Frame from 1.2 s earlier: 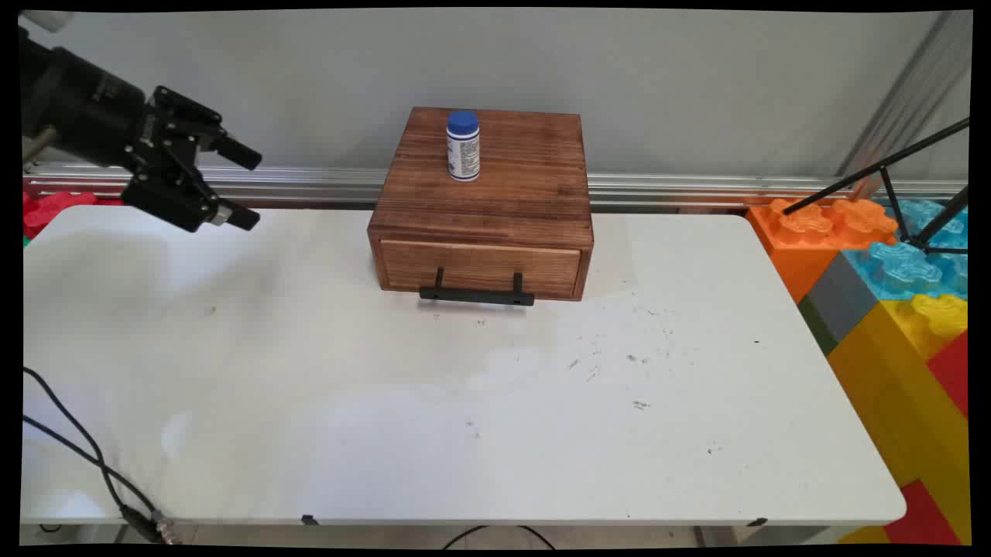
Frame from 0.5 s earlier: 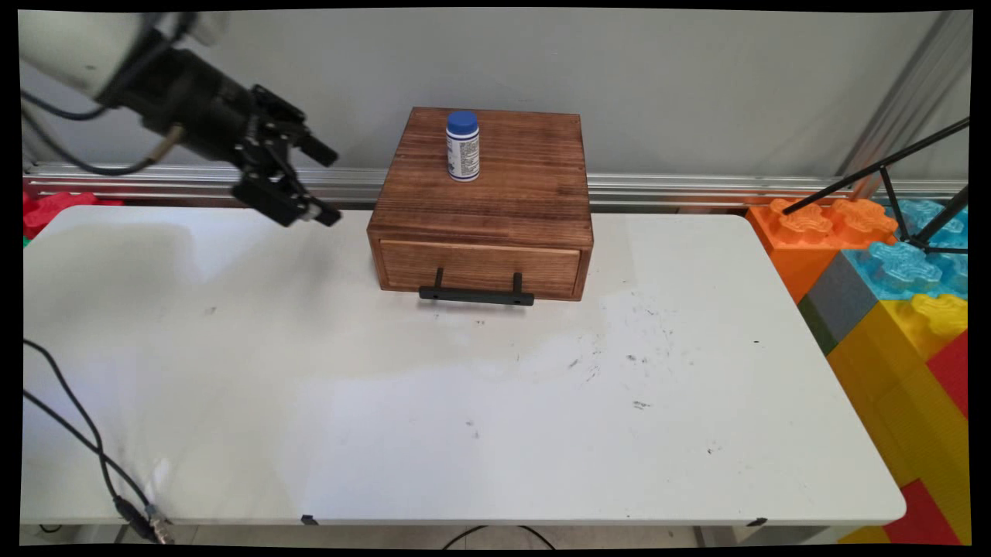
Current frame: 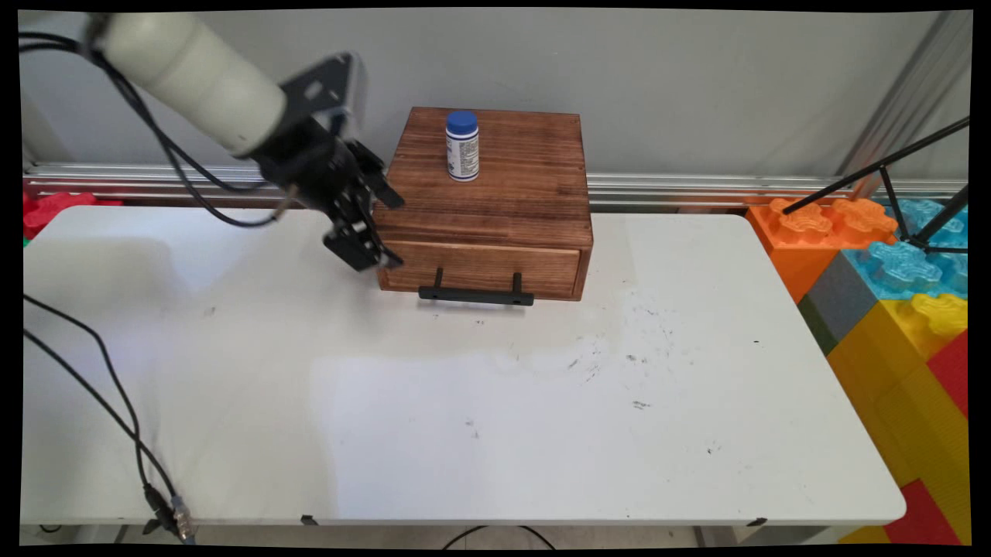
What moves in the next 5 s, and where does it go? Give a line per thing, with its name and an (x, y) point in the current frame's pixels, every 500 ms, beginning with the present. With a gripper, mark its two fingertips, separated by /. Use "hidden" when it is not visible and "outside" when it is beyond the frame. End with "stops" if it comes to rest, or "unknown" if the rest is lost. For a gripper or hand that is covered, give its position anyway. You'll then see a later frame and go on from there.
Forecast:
wooden drawer with black handle: (485, 217) (485, 217) (485, 217) (485, 217) (485, 222) (484, 231) (483, 241) (481, 256) (480, 266) (478, 278) (478, 288)
blue box: hidden hidden hidden hidden hidden hidden (486, 250) (486, 260) (484, 271) (483, 282) (481, 293)
green and yellow snack packet: hidden hidden hidden hidden hidden hidden hidden hidden (469, 247) (467, 257) (466, 267)
black robot gripper: (401, 203)/(398, 263) (434, 240)/(428, 297) (465, 275)/(456, 329) (481, 291)/(474, 345) (484, 300)/(483, 358) (483, 313)/(482, 374) (481, 326)/(481, 391) (474, 345)/(474, 410) (467, 358)/(465, 427) (461, 373)/(456, 443) (457, 387)/(452, 463)

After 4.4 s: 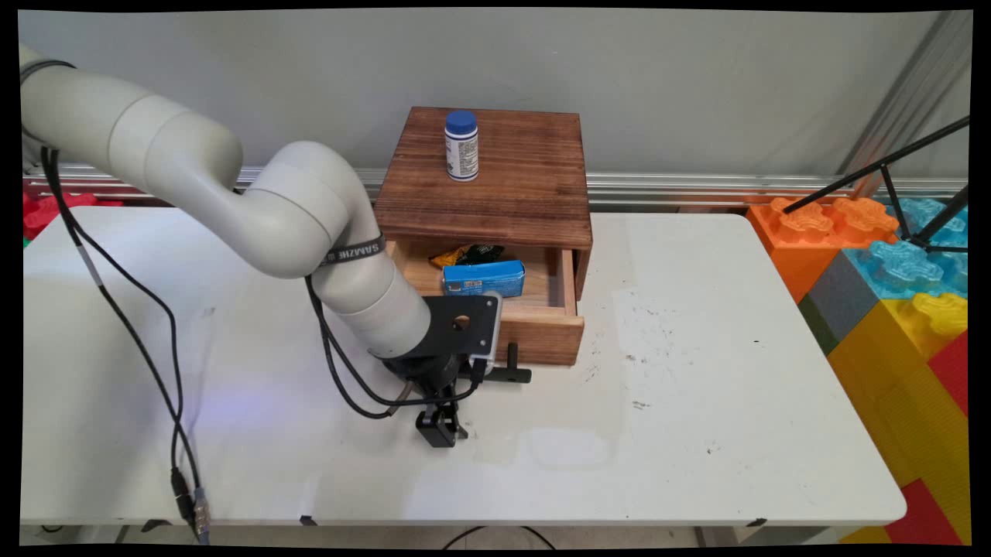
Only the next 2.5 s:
wooden drawer with black handle: (478, 275) (478, 286) (477, 297) (475, 313) (474, 329) (472, 342)
blue box: (483, 280) (482, 291) (480, 302) (478, 318) (477, 334) (475, 347)
green and yellow snack packet: (468, 255) (466, 265) (465, 275) (462, 290) (460, 305) (458, 317)
black robot gripper: (461, 370)/(457, 439) (458, 384)/(453, 459) (454, 399)/(449, 478) (450, 422)/(444, 506) (446, 445)/(439, 534) (443, 463)/(435, 555)

